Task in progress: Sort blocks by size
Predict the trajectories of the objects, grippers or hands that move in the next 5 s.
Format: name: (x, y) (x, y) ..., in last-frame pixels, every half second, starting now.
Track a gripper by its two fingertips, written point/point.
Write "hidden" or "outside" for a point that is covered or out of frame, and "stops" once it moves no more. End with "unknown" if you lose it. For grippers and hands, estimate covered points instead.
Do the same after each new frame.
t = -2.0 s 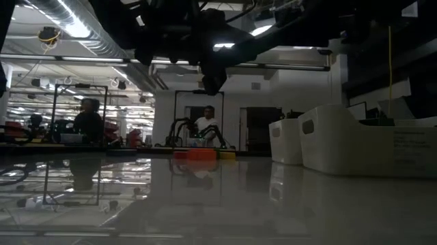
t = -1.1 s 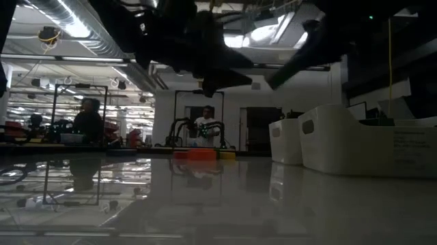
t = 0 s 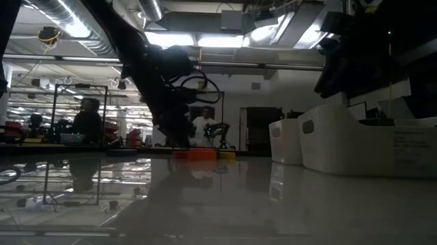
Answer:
red block: (188, 155) (189, 155) (190, 155) (212, 113) (229, 66) (234, 51) (237, 43) (239, 37) (241, 41) (269, 72) (294, 104)
robot's left gripper: (184, 147)/(188, 148) (173, 157)/(176, 159) (178, 156)/(180, 157) (203, 119)/(204, 115) (222, 73)/(219, 60) (223, 63)/(219, 49) (227, 55)/(223, 41) (229, 51)/(225, 37) (232, 57)/(228, 40) (234, 67)/(231, 51) (229, 96)/(230, 87)
robot's right gripper: (322, 93)/(316, 89) (320, 92)/(314, 87) (311, 81)/(305, 78) (294, 57)/(289, 55) (259, 40)/(255, 37) (252, 42)/(245, 39) (242, 38)/(238, 35) (240, 40)/(238, 39) (241, 41)/(239, 41) (267, 73)/(265, 70) (305, 101)/(300, 96)

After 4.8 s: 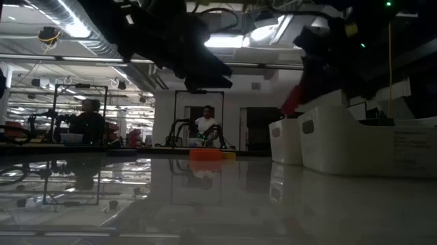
red block: (294, 99) (294, 112) hidden hidden hidden hidden hidden hidden hidden hidden hidden
orange block: (206, 154) (206, 154) (206, 154) (206, 154) (206, 154) (206, 154) (207, 153) (218, 128) (232, 91) (238, 79) (254, 74)
robot's left gripper: (230, 85)/(229, 76) (226, 119)/(227, 114) (218, 131)/(220, 128) (208, 143)/(211, 142) (201, 149)/(203, 149) (200, 151)/(202, 151) (199, 165)/(201, 166) (214, 135)/(215, 128) (232, 92)/(230, 77) (237, 79)/(234, 63) (242, 83)/(238, 60)
robot's right gripper: (298, 98)/(294, 93) (304, 100)/(300, 94) (305, 102)/(299, 93) (304, 102)/(298, 92) (304, 102)/(298, 92) (304, 102)/(298, 92) (288, 75)/(284, 68) (270, 61)/(262, 59) (250, 63)/(242, 61) (244, 63)/(237, 61) (247, 64)/(241, 63)

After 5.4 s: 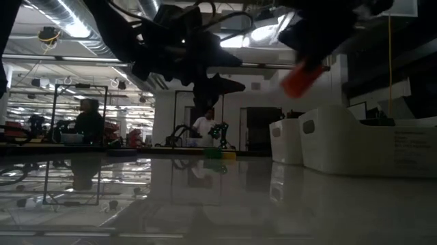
orange block: (302, 79) (351, 86) (345, 89) hidden hidden hidden hidden hidden hidden hidden hidden
green block: (213, 154) (213, 154) (213, 154) (213, 154) (213, 154) (213, 154) (213, 154) (214, 142) (215, 123) (216, 104) (220, 80)
robot's left gripper: (242, 86)/(239, 65) (241, 89)/(239, 70) (240, 92)/(239, 74) (236, 97)/(233, 90) (227, 105)/(226, 100) (226, 112)/(224, 111) (218, 140)/(218, 141) (215, 151)/(215, 154) (216, 148)/(216, 149) (224, 108)/(224, 107) (230, 73)/(231, 67)
robot's right gripper: (302, 67)/(294, 70) (353, 74)/(343, 79) (348, 84)/(341, 82) (339, 90)/(333, 87) (339, 108)/(331, 101) (352, 95)/(346, 89) (335, 85)/(331, 79) (322, 84)/(318, 79) (299, 83)/(297, 79) (252, 70)/(251, 70) (236, 51)/(238, 52)

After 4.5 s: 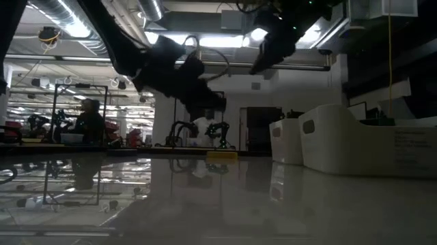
green block: (216, 104) (220, 80) (223, 63) (224, 51) (226, 42) (228, 37) (230, 37) (261, 42) (300, 49) (339, 56) (349, 67)
robot's left gripper: (224, 108)/(224, 107) (230, 73)/(231, 67) (231, 67)/(231, 61) (236, 56)/(236, 48) (236, 37)/(235, 28) (237, 37)/(235, 28) (238, 37)/(236, 27) (238, 46)/(234, 27) (218, 41)/(210, 23) stops
robot's right gripper: (252, 70)/(251, 70) (236, 51)/(238, 52) (235, 44)/(234, 48) (231, 42)/(232, 45) (231, 37)/(230, 41) (227, 27)/(225, 32) (227, 27)/(226, 31) (237, 31)/(235, 37) (306, 41)/(303, 54) (343, 48)/(341, 63) (363, 61)/(359, 75)

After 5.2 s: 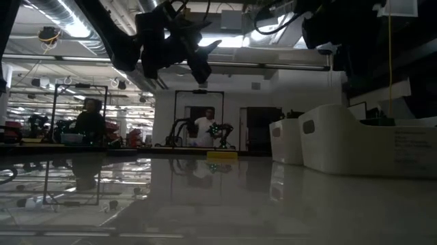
dark blue block: (122, 152) (122, 152) (122, 152) (122, 152) (122, 152) (122, 152) (127, 149) (158, 123) (212, 70) (269, 78) hidden
robot's left gripper: (219, 40)/(210, 24) (217, 45)/(208, 32) (196, 44)/(192, 36) (146, 104)/(150, 102) (118, 135)/(126, 133) (114, 149)/(121, 147) (109, 156)/(115, 155) (154, 126)/(157, 123) (206, 71)/(207, 65) (272, 92)/(275, 87) (291, 115)/(298, 105)
robot's right gripper: (360, 69)/(357, 81) (355, 70)/(356, 83) (353, 68)/(358, 85) (316, 57)/(319, 78) (291, 52)/(294, 72) (291, 53)/(294, 73) (291, 53)/(293, 72) (289, 44)/(290, 63) (267, 22)/(270, 30) (263, 4)/(269, 12) (263, 6)/(269, 14)

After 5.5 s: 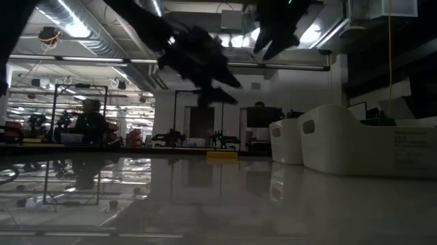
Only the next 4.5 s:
yellow block: (222, 156) (222, 156) (222, 156) (223, 156) (225, 156) (254, 129) (283, 102) (300, 86) hidden hidden
robot's left gripper: (240, 104)/(244, 90) (179, 64)/(180, 51) (131, 40)/(133, 26) (105, 21)/(108, 6) (90, 24)/(93, 8) (91, 24)/(92, 8) (91, 24)/(91, 9) (83, 27)/(82, 13) (77, 28)/(72, 11) (38, 87)/(22, 72)
robot's right gripper: (257, 45)/(266, 53) (225, 102)/(233, 106) (217, 142)/(226, 142) (225, 152)/(231, 150) (229, 152)/(232, 151) (247, 104)/(250, 107) (260, 74)/(262, 78) (328, 87)/(328, 90) (344, 99)/(343, 102) (344, 99)/(343, 103)

